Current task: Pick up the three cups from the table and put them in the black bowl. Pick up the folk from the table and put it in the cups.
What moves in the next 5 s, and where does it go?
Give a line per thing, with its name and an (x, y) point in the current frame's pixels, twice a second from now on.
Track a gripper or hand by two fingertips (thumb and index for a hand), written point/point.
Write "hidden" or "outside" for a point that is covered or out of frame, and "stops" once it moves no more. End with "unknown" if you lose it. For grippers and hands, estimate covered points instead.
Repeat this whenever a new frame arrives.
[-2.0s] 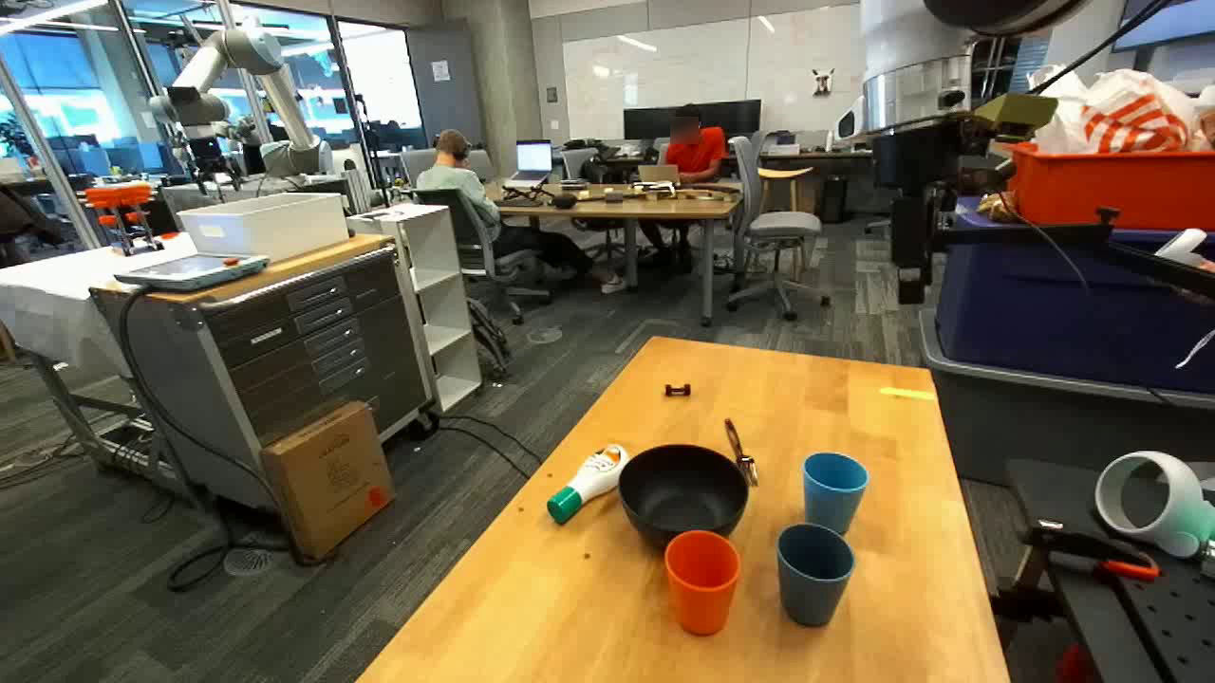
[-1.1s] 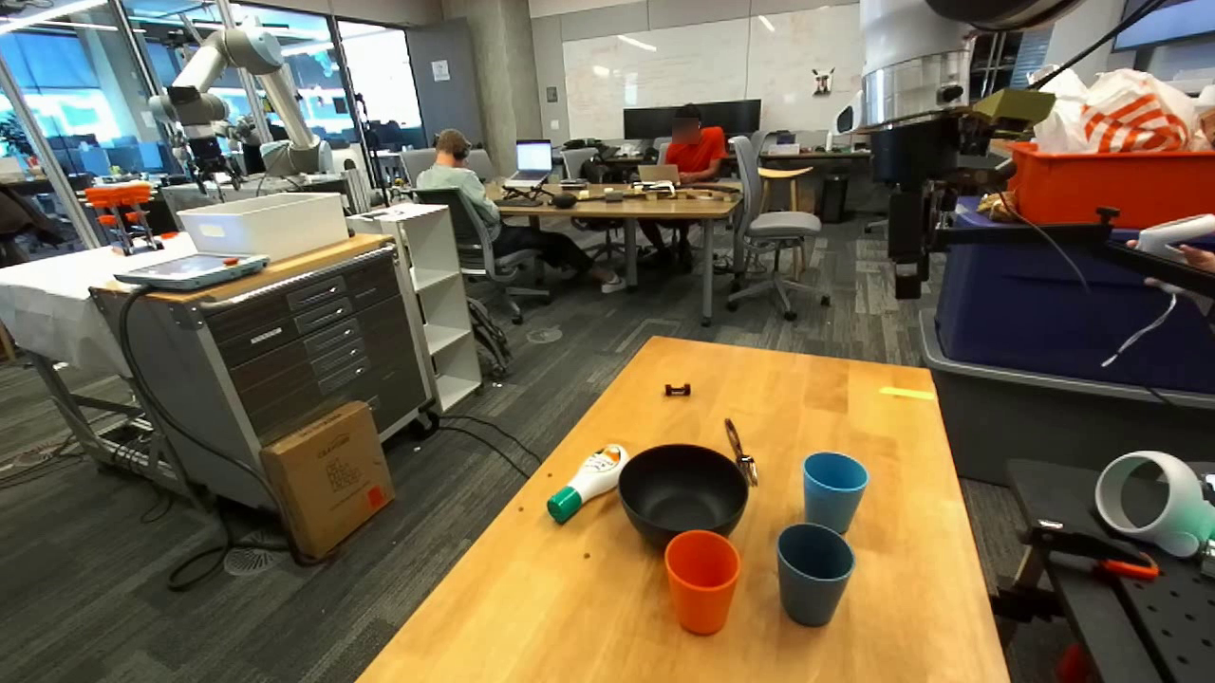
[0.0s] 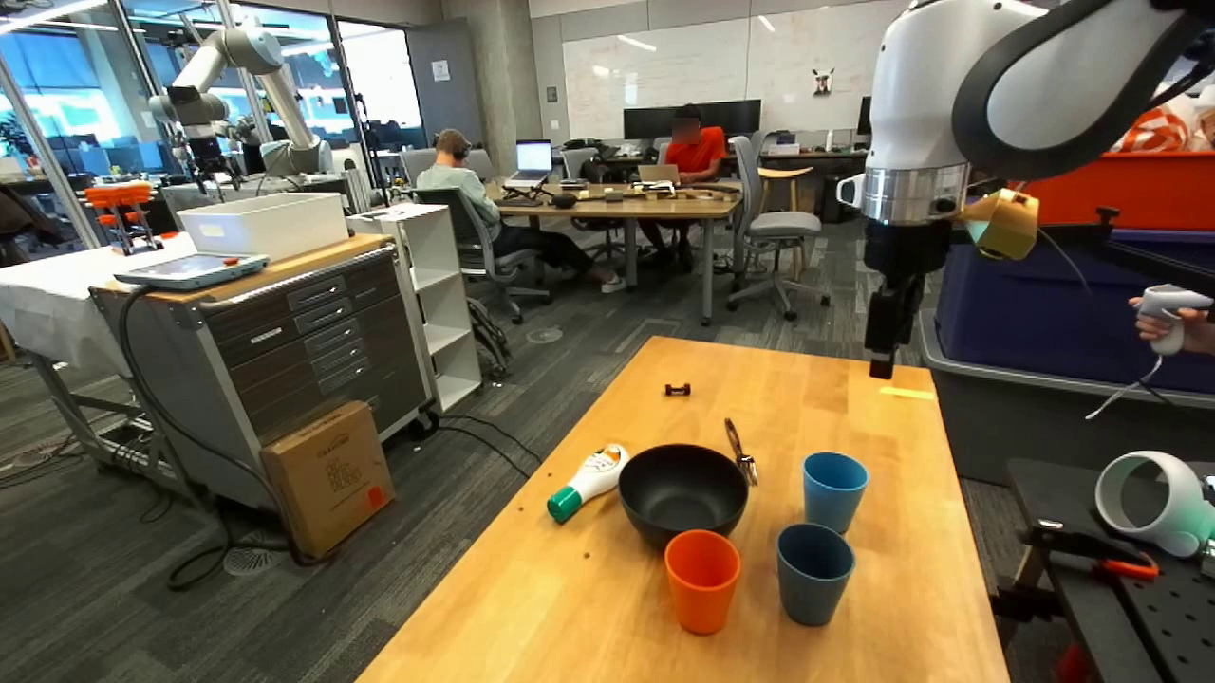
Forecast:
light blue cup: (833, 493) (833, 493) (833, 493) (833, 493) (833, 493) (833, 493) (830, 490) (817, 483) (801, 471) (757, 418) (721, 427)
human hand: (1169, 304)/(1133, 304) (1147, 333)/(1110, 327) (1130, 345)/(1095, 338) (1128, 356)/(1093, 348) (1128, 366)/(1092, 359) (1132, 370)/(1096, 362) (1135, 368)/(1101, 360) (1143, 313)/(1110, 315) (1143, 268)/(1111, 277) (1089, 285)/(1060, 294) (1042, 309)/(1015, 320)
gripper: (898, 342)/(881, 375) (892, 378)/(869, 409) (891, 412)/(857, 437) (876, 414)/(840, 438) (873, 434)/(839, 460) (864, 453)/(844, 469) (846, 462)/(844, 463) (836, 465)/(834, 466) (822, 442)/(821, 444) (779, 384)/(777, 385) (745, 403)/(742, 404)

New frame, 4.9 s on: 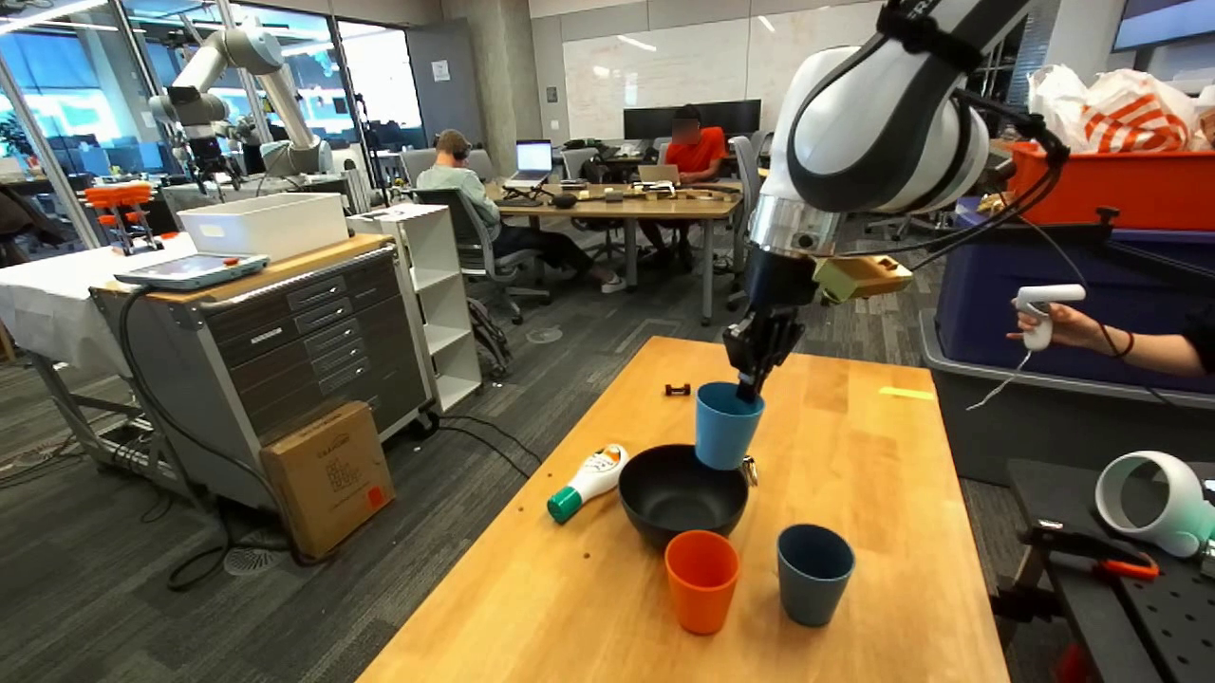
light blue cup: (725, 425) (693, 444) (689, 474) (688, 480) (687, 486) stops
human hand: (1044, 305)/(1018, 317) (1031, 329)/(1003, 338) (1038, 336)/(1008, 336) (1082, 322)/(1048, 320) (1126, 309)/(1088, 305) (1167, 298)/(1126, 292) (1162, 323)/(1122, 319) (1162, 358)/(1122, 352) (1164, 373)/(1125, 367) stops
gripper: (749, 399)/(747, 400) (715, 420)/(713, 421) (712, 449)/(708, 450) (721, 440)/(691, 451) (721, 413)/(677, 430) (769, 415)/(736, 438) (833, 442)/(815, 477) (861, 462)/(849, 502) (858, 488)/(844, 528) (854, 519)/(840, 555) (842, 540)/(838, 551)

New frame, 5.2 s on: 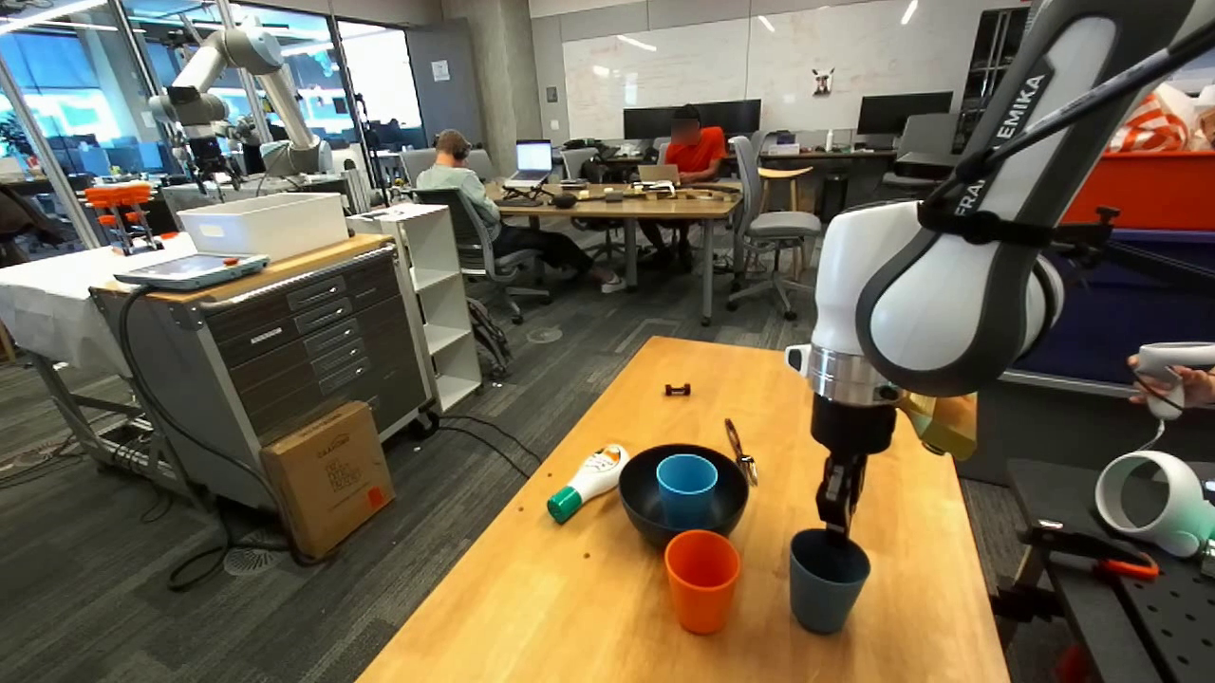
dark grey-blue cup: (826, 581) (825, 579) (811, 552) (778, 478) (735, 429) (700, 425) (696, 459) (695, 480) stops
human hand: (1169, 370)/(1132, 362) (1172, 348)/(1132, 340) (1154, 298)/(1114, 292) (1089, 276)/(1055, 280) (1044, 280)/(1012, 291) (1029, 300)/(999, 312) (1033, 307)/(999, 314) (1072, 296)/(1033, 292) (1165, 277)/(1132, 278) outside outside
gripper: (837, 543)/(836, 546) (836, 544)/(835, 547) (822, 518)/(821, 521) (798, 448)/(796, 450) (751, 384)/(749, 385) (720, 401)/(717, 402) (717, 423)/(714, 424) (724, 420)/(703, 432) (731, 399)/(691, 420) (805, 407)/(774, 434) (846, 421)/(822, 452)

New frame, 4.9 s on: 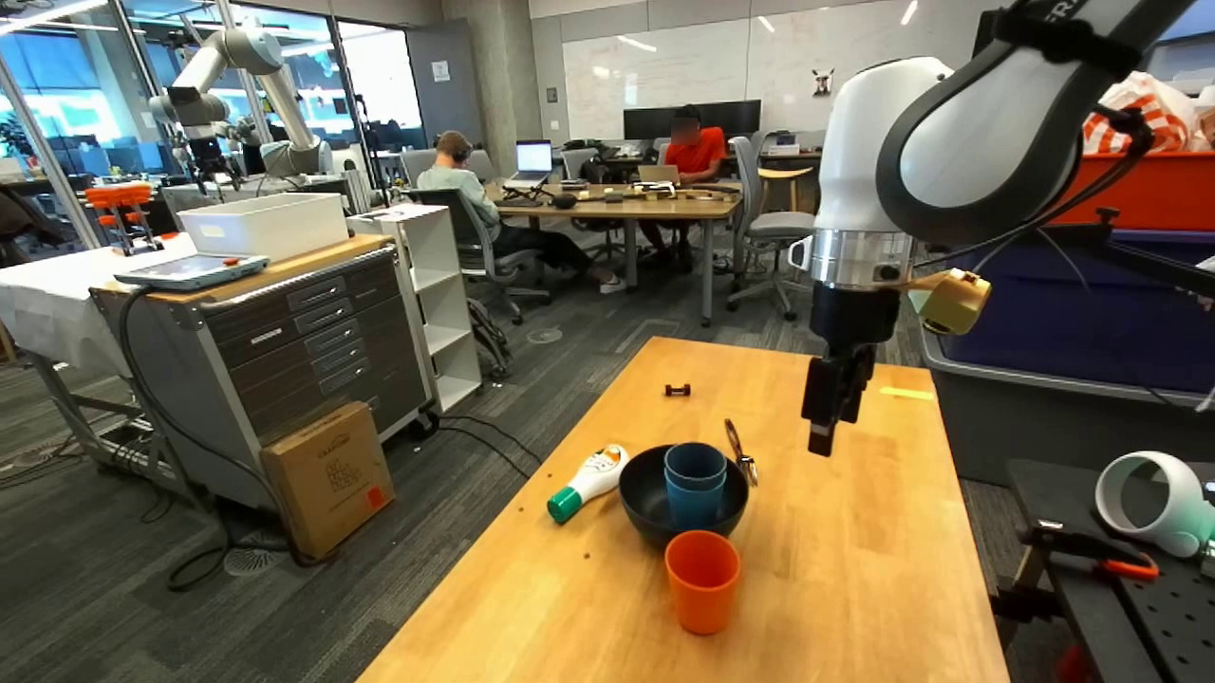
orange cup: (702, 581) (702, 581) (702, 581) (702, 581) (702, 581) (702, 581) (702, 581) (703, 580) (705, 577) (697, 565) (688, 553)
human hand: outside (1203, 316)/(1174, 308) (1192, 326)/(1154, 317) (1165, 333)/(1124, 328) (1164, 350)/(1117, 344) (1170, 364)/(1122, 357) (1165, 372)/(1116, 363) (1165, 376)/(1117, 368) (1171, 371)/(1124, 364) (1179, 334)/(1138, 334) (1188, 297)/(1152, 304)
gripper: (845, 421)/(821, 453) (846, 421)/(822, 453) (841, 428)/(811, 458) (826, 461)/(789, 491) (789, 480)/(748, 510) (776, 503)/(735, 536) (760, 521)/(719, 557) (749, 530)/(714, 560) (735, 546)/(724, 555) (726, 546)/(722, 549) (719, 548)/(715, 551)

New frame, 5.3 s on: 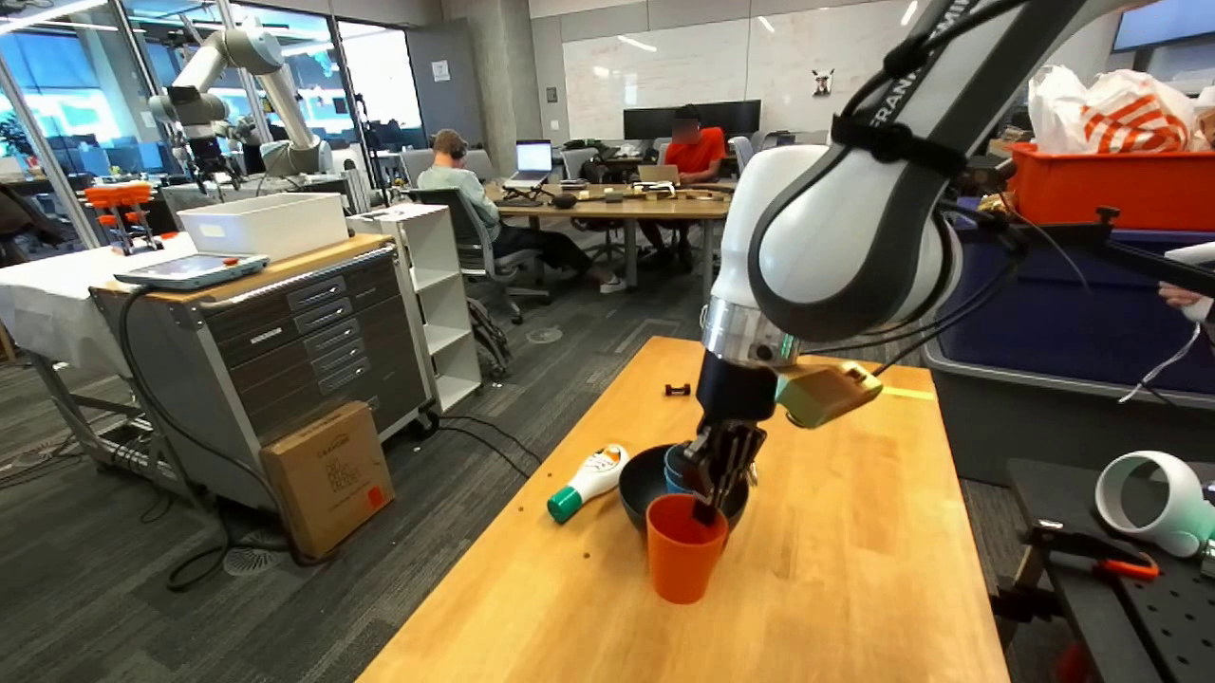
orange cup: (683, 546) (682, 460) (684, 387) (694, 419) (696, 434) (696, 449) (695, 463) stops
human hand: (1192, 277)/(1160, 288) (1149, 286)/(1116, 298) (1111, 297)/(1076, 308) (1105, 309)/(1071, 320) (1118, 309)/(1084, 321) (1123, 307)/(1092, 317) (1125, 304)/(1098, 314) (1119, 316)/(1096, 327) (1097, 333)/(1070, 345) (1081, 345)/(1057, 356) (1067, 355)/(1046, 366)
gripper: (707, 520)/(703, 522) (696, 420)/(693, 421) (708, 369)/(705, 370) (718, 400)/(715, 401) (719, 416)/(716, 417) (729, 417)/(709, 424) (745, 384)/(702, 396) (773, 359)/(726, 365) (784, 376)/(733, 379) (786, 390)/(734, 393) (778, 402)/(726, 405)

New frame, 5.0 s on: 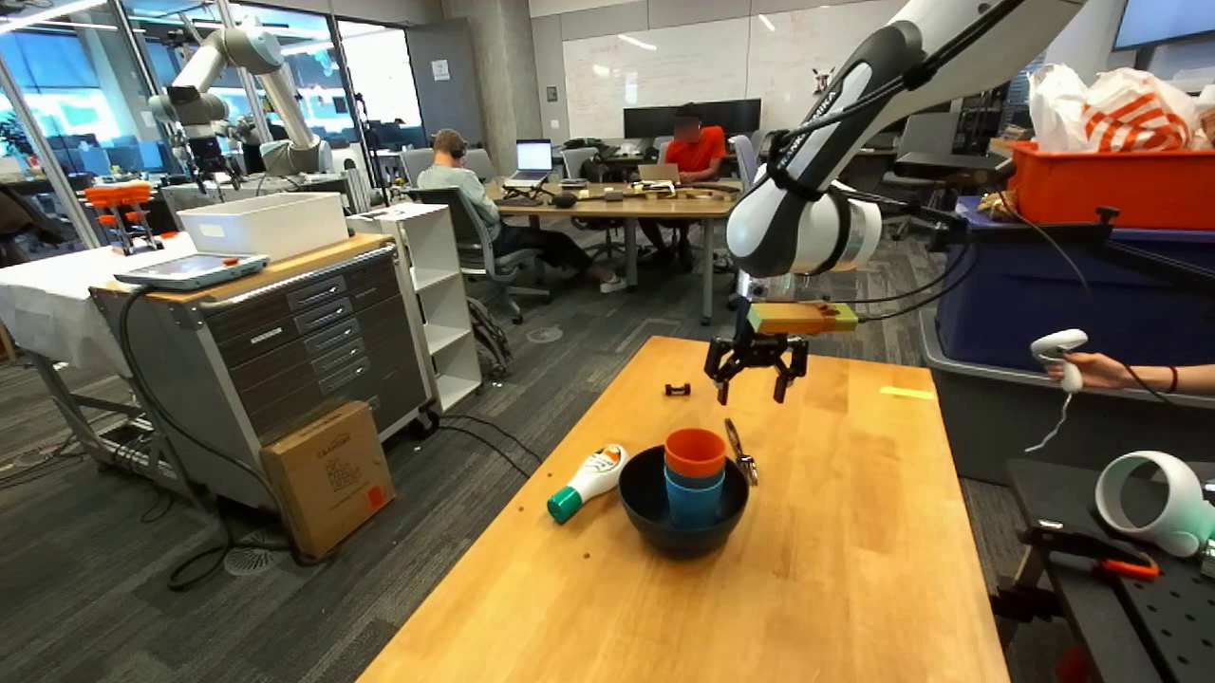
metal fork: (740, 453) (740, 453) (740, 453) (740, 453) (740, 453) (751, 457) (746, 453) (732, 438) (718, 400) (705, 370) (697, 359)
human hand: (1067, 355)/(1046, 366) (1063, 371)/(1042, 382) (1066, 379)/(1047, 389) (1063, 383)/(1044, 394) (1063, 383)/(1044, 395) (1067, 380)/(1048, 391) (1072, 366)/(1052, 376) (1094, 326)/(1070, 338) (1138, 285)/(1108, 294) (1183, 285)/(1155, 293) (1207, 298)/(1185, 307)
gripper: (778, 402)/(726, 405) (766, 419)/(714, 422) (772, 434)/(721, 437) (776, 445)/(725, 450) (772, 453)/(728, 457) (757, 460)/(743, 462) (748, 457)/(742, 457) (738, 447)/(731, 447) (717, 405)/(711, 406) (710, 357)/(704, 358) (690, 379)/(685, 381)

